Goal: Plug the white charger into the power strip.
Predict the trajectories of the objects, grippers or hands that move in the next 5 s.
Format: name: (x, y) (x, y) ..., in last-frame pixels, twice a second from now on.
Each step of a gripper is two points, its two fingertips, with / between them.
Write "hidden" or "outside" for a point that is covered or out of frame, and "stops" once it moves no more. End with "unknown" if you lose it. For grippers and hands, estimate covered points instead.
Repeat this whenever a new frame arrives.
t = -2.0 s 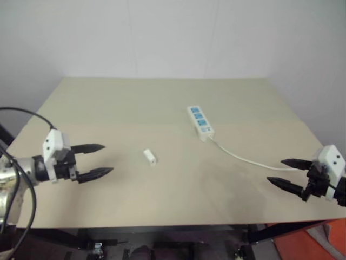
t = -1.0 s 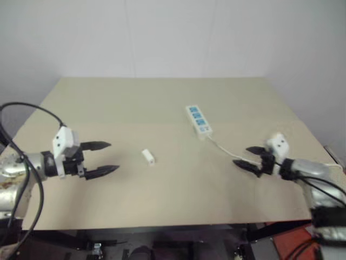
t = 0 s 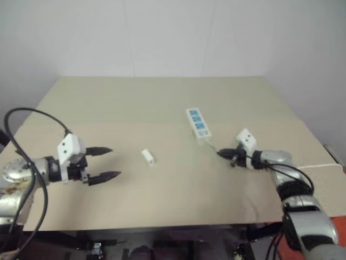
white power strip with blue sockets: (198, 125) (209, 145) (207, 144) (205, 142) (205, 142) (203, 141) (202, 141) (202, 141) (202, 141) (206, 142) (206, 142)
left gripper: (113, 149)/(122, 172) (115, 149)/(122, 171) (116, 146)/(122, 168) (116, 147)/(122, 170) (116, 147)/(122, 168) (120, 141)/(126, 164) (160, 129)/(149, 151) (168, 138)/(144, 158) (167, 151)/(139, 164) (166, 158)/(135, 167) (167, 158)/(139, 167)
right gripper: (219, 150)/(217, 153) (236, 173)/(232, 178) (229, 156)/(213, 163) (222, 150)/(205, 157) (221, 152)/(202, 157) (220, 149)/(202, 153) (220, 148)/(202, 153) (220, 148)/(203, 153) (220, 148)/(203, 153) (223, 149)/(205, 154) (224, 149)/(206, 154)

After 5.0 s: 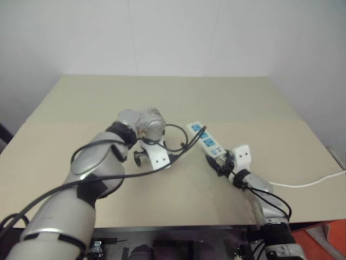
white power strip with blue sockets: (206, 142) (206, 142) (201, 145) (164, 168) (160, 174) (159, 174) (159, 174) (158, 174) stops
white charger: hidden hidden (177, 133) (162, 135) (162, 155) (165, 166) (167, 167) (167, 169) (166, 170) stops
left gripper: (167, 158)/(139, 167) (156, 161)/(148, 166) (182, 130)/(177, 139) (168, 125)/(170, 134) (168, 146)/(170, 155) (170, 157)/(172, 165) (172, 158)/(174, 166) (173, 160)/(175, 169) (170, 162)/(172, 172) (168, 162)/(170, 176) (166, 162)/(168, 180)
right gripper: (224, 149)/(206, 154) (224, 149)/(206, 155) (220, 151)/(204, 159) (187, 159)/(183, 178) (182, 163)/(179, 183) (181, 163)/(178, 184) (180, 163)/(178, 184) (179, 164)/(176, 185) (178, 165)/(175, 185) stops

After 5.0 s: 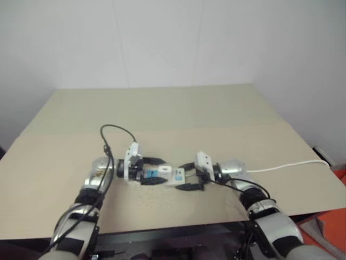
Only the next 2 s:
white charger: (165, 172) (166, 172) (171, 172) stops
left gripper: (166, 162)/(168, 180) (149, 162)/(150, 183) (132, 152)/(135, 174) (118, 156)/(124, 177) (119, 156)/(125, 177)
right gripper: (178, 167)/(175, 187) (181, 167)/(179, 187) (204, 166)/(205, 187) (246, 160)/(244, 183) (252, 159)/(249, 184)

